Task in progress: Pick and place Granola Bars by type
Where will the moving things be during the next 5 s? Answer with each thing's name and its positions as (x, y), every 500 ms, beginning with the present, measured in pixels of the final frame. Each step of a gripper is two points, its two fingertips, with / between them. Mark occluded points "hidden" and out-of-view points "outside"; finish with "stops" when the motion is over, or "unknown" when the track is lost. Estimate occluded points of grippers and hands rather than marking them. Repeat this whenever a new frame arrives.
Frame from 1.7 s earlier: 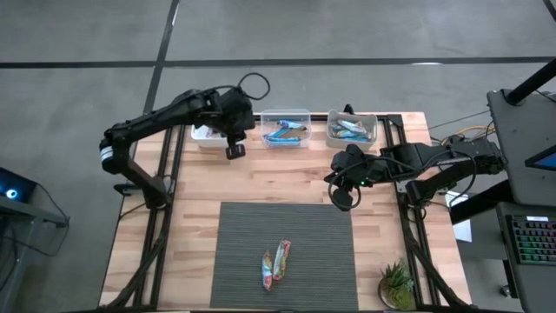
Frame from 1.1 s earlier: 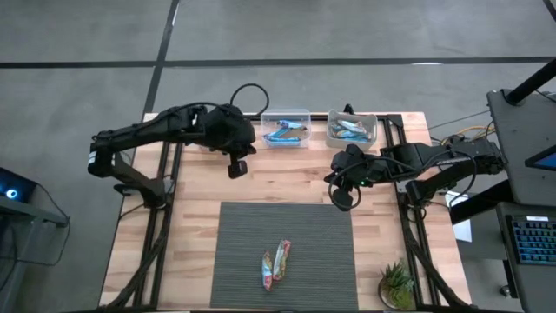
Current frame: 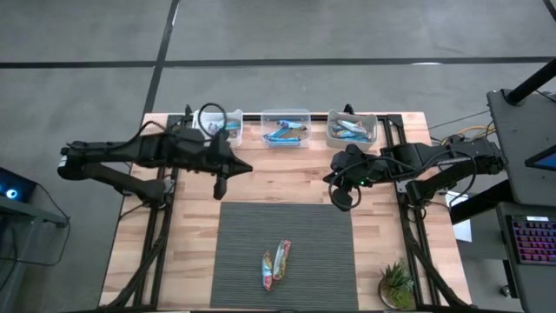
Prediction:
robot's left gripper: (253, 168)/(253, 168) (245, 177)/(245, 177) (241, 175)/(241, 175) (241, 176)/(241, 176) (240, 177)/(240, 177) stops
robot's right gripper: (324, 180)/(324, 180) (308, 190)/(308, 190) (292, 224)/(292, 224) (285, 240)/(281, 231) (291, 250)/(283, 236) (294, 248)/(285, 238) (292, 243)/(281, 236) (294, 250)/(283, 244) (294, 252)/(283, 246) (293, 250)/(282, 244) (288, 250)/(278, 244)

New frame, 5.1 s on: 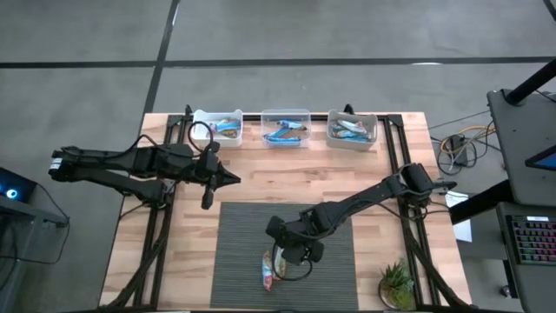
robot's right gripper: (289, 251)/(278, 245) (289, 253)/(279, 246) (281, 255)/(272, 246) (266, 256)/(258, 244) (257, 254)/(250, 240) (255, 256)/(248, 241) (251, 267)/(243, 254) (282, 262)/(272, 252) (289, 258)/(278, 251) (289, 258)/(278, 251) (293, 254)/(283, 248)

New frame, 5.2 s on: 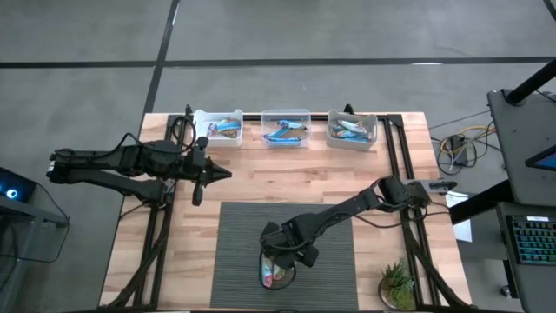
brown and pink granola bar: (281, 260) (281, 260) (281, 260) (281, 260) (281, 261) (280, 262) (273, 255) (264, 225) (255, 188) (246, 151) (236, 114)
robot's left gripper: (232, 175)/(232, 175) (232, 174)/(232, 174) (232, 173)/(232, 173) (232, 172)/(232, 172) (232, 172)/(232, 172) (232, 171)/(232, 171) (232, 171)/(232, 171) (229, 170)/(229, 170) (206, 150)/(206, 150) (193, 145)/(193, 145) (196, 149)/(196, 149)
robot's right gripper: (289, 253)/(279, 247) (289, 251)/(279, 245) (289, 250)/(279, 244) (289, 250)/(280, 244) (288, 252)/(284, 250) (287, 252)/(285, 250) (283, 247)/(281, 245) (279, 223)/(278, 221) (269, 185)/(269, 183) (263, 147)/(263, 145) (249, 123)/(250, 121)

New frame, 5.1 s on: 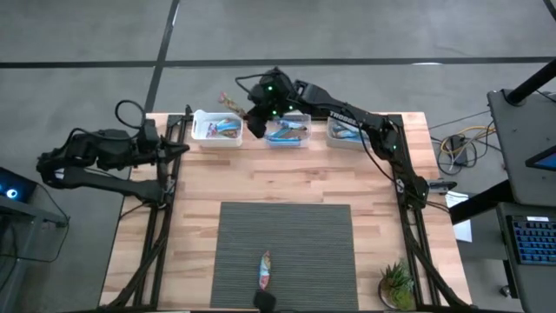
brown and pink granola bar: (235, 107) (233, 100) (234, 103) (234, 101) (230, 97) (220, 112) (224, 116) (226, 123) stops
robot's left gripper: (198, 150)/(198, 150) (204, 151)/(204, 151) (204, 150)/(204, 150) (209, 150)/(209, 150) (210, 149)/(210, 149) (210, 148)/(210, 148) (210, 148)/(210, 148) (210, 148)/(210, 148) (210, 148)/(210, 148) (212, 152)/(212, 152) (218, 154)/(218, 154)
robot's right gripper: (245, 118)/(246, 117) (241, 110)/(242, 108) (240, 116)/(241, 115) (236, 110)/(237, 109) (237, 110)/(238, 109) (223, 120)/(224, 120) (226, 123)/(227, 122) (224, 126)/(227, 125) (219, 127)/(220, 127) (236, 143)/(236, 143) (254, 156)/(254, 156)

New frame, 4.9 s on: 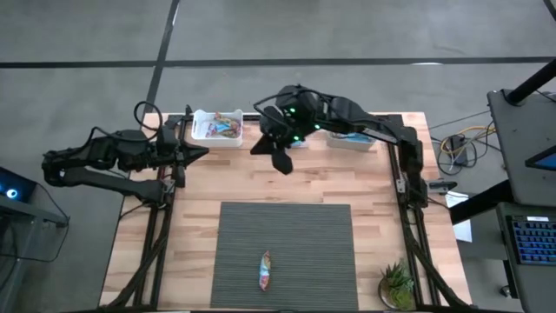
robot's left gripper: (218, 154)/(218, 154) (222, 157)/(222, 157) (234, 162)/(234, 162) (240, 162)/(240, 162) (251, 163)/(251, 169) (277, 170)/(276, 186) (281, 212)/(273, 228) (276, 244)/(263, 256) (275, 256)/(261, 263) (271, 268)/(257, 270) (272, 266)/(258, 266)
robot's right gripper: (251, 152)/(251, 152) (264, 174)/(264, 174) (299, 193)/(299, 193) (324, 193)/(324, 193) (335, 190)/(335, 190) stops

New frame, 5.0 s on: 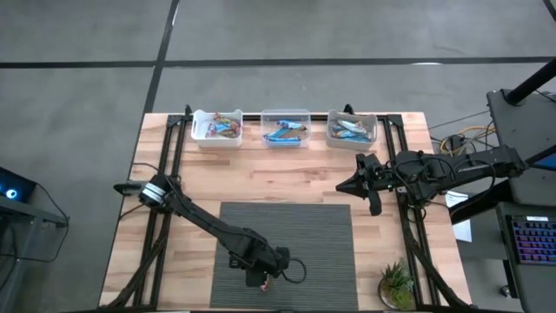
blue and pink granola bar: (265, 270) (265, 270) (266, 270) (268, 270) (268, 270) (269, 270) (269, 270) (273, 271) (277, 263) (277, 234) (272, 183)
robot's left gripper: (272, 266)/(258, 266) (271, 265)/(258, 264) (273, 264)/(260, 263) (272, 263)/(261, 263) (270, 263)/(262, 264) (269, 263)/(264, 263) (268, 263)/(265, 263) (273, 261)/(270, 262) (276, 256)/(274, 257) (276, 229)/(273, 231) (267, 180)/(266, 183)

